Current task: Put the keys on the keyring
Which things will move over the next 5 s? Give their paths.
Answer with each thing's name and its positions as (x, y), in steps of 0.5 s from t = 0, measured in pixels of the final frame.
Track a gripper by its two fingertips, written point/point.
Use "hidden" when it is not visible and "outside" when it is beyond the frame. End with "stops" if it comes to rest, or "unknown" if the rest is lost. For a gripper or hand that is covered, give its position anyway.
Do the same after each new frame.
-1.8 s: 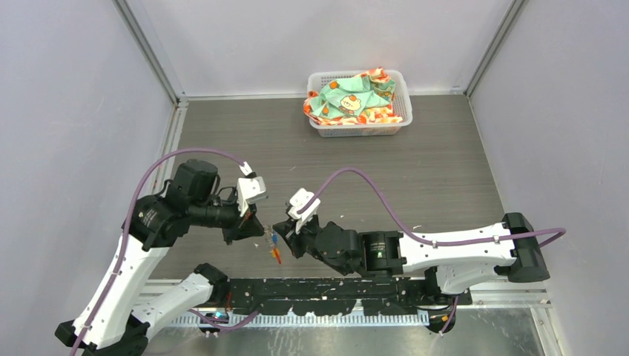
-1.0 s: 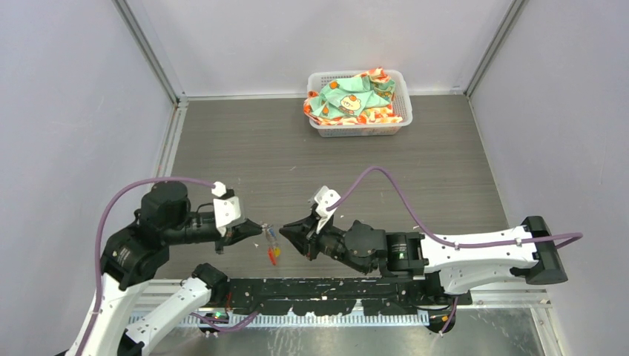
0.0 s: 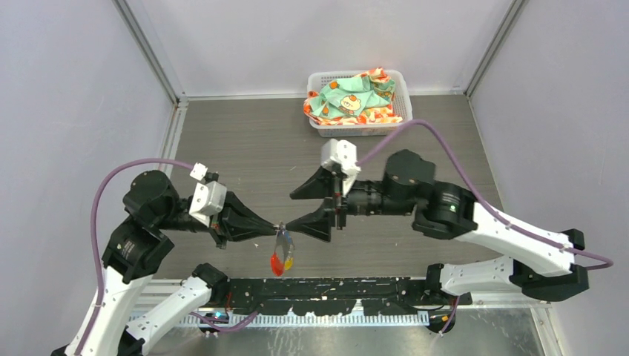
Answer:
robot's right gripper: (286, 226)/(289, 197) (284, 240)/(284, 211) (282, 232)/(282, 201) (274, 223)/(274, 216) (281, 226)/(281, 226) (280, 228)/(280, 228) (278, 228)/(278, 228) (279, 235)/(281, 217) (301, 220)/(304, 203) (291, 216)/(292, 210) (290, 219)/(290, 219)

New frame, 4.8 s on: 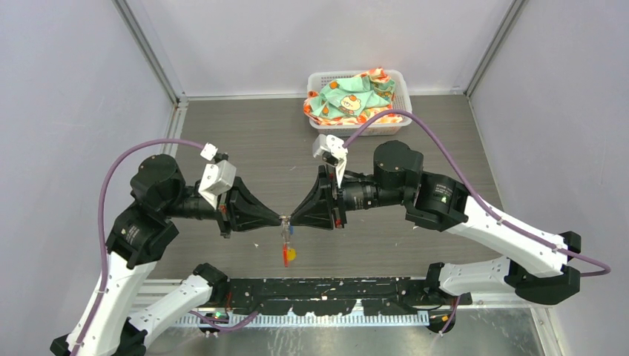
robot's right gripper: (290, 220)/(291, 216) (292, 218)/(292, 218) (293, 219)/(293, 219) (289, 225)/(290, 220) (302, 225)/(304, 203) (292, 221)/(293, 204) (287, 222)/(286, 214) (285, 218)/(285, 218) (289, 221)/(289, 221) (288, 220)/(288, 220) (287, 222)/(288, 212)

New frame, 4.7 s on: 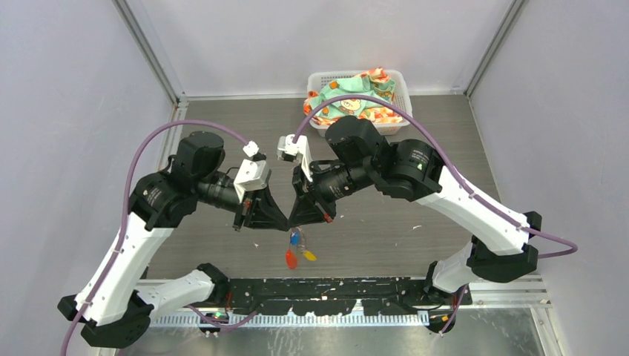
keyring with coloured keys: (296, 249) (294, 246) (298, 240) (300, 238) (301, 240) (295, 241) (294, 243) (297, 243) (302, 240) (307, 238) (298, 233)
robot's left gripper: (290, 227)/(290, 227) (290, 225)/(290, 226) (294, 215)/(294, 216) (294, 216)/(294, 216) (295, 214)/(294, 218) (296, 215)/(294, 223) (293, 221)/(292, 226) (293, 224)/(293, 225) (296, 215)/(296, 215) stops
robot's right gripper: (289, 221)/(289, 221) (305, 221)/(308, 204) (291, 210)/(292, 200) (291, 210)/(291, 204) (294, 210)/(294, 210) (290, 215)/(290, 215) (292, 217)/(292, 217) (290, 221)/(290, 217) (315, 223)/(320, 199) (307, 212)/(308, 208) (306, 214)/(306, 213)

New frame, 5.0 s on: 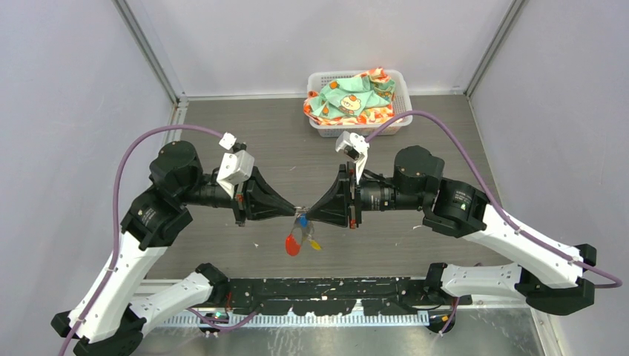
robot's left gripper: (295, 210)/(295, 211) (295, 208)/(295, 209) (295, 208)/(295, 208) (295, 208)/(295, 208) (295, 206)/(295, 210) (298, 208)/(295, 222) (298, 219)/(296, 224) (297, 217)/(297, 218) (300, 206)/(300, 206) stops
robot's right gripper: (306, 215)/(306, 214) (304, 220)/(304, 220) (306, 217)/(311, 203) (301, 210)/(304, 195) (299, 210)/(299, 210) (300, 218)/(300, 218) (300, 220)/(300, 220) (298, 222)/(300, 214) (322, 215)/(326, 201) (308, 205)/(310, 199) (311, 204)/(312, 203)

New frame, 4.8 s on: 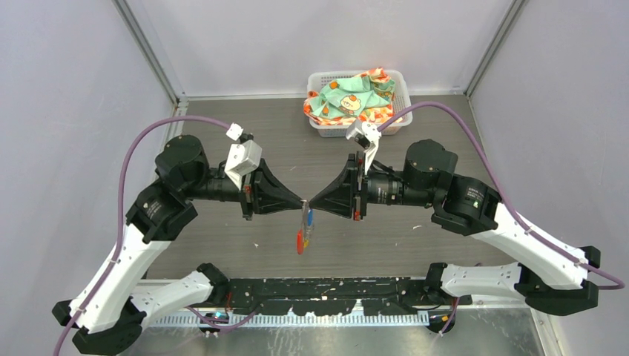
keyring with coloured keys: (304, 229) (305, 227) (306, 225) (304, 227) (306, 229) (308, 237) (303, 242) (304, 245) (302, 234) stops
robot's left gripper: (303, 203)/(302, 204) (301, 202)/(301, 202) (302, 200)/(302, 201) (302, 201)/(302, 201) (303, 203)/(303, 204) (304, 215)/(303, 219) (301, 221)/(301, 222) (301, 220)/(301, 220) (302, 214)/(302, 215) (302, 212)/(302, 213) (301, 209)/(301, 209)
robot's right gripper: (310, 202)/(310, 202) (311, 206)/(311, 206) (310, 213)/(313, 206) (310, 206)/(314, 192) (306, 206)/(306, 206) (305, 215)/(305, 215) (306, 221)/(306, 221) (302, 226)/(305, 216) (316, 227)/(319, 215) (305, 224)/(307, 216) (307, 227)/(308, 225)

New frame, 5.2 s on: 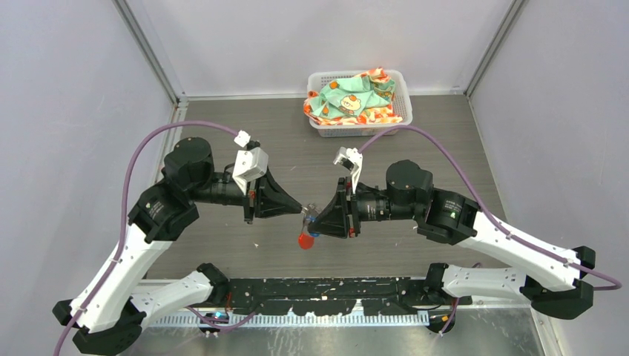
keyring with coloured keys: (308, 227) (305, 226) (298, 233) (297, 241) (304, 243) (307, 247) (302, 245) (286, 251) (252, 248) (236, 244) (241, 239)
robot's left gripper: (301, 208)/(301, 209) (301, 211)/(301, 211) (300, 212)/(300, 212) (302, 216)/(302, 217) (301, 220)/(301, 220) (301, 220)/(301, 221) (300, 219)/(300, 220) (300, 218)/(300, 218) (298, 213)/(298, 213) (228, 141)/(250, 153) (210, 151)/(236, 161)
robot's right gripper: (309, 228)/(310, 226) (314, 225)/(314, 223) (318, 217)/(321, 211) (319, 249)/(326, 218) (302, 247)/(306, 214) (297, 254)/(293, 223) (303, 252)/(301, 233) (295, 227)/(297, 219) (293, 234)/(300, 217) (265, 243)/(283, 223) (234, 251)/(249, 227)

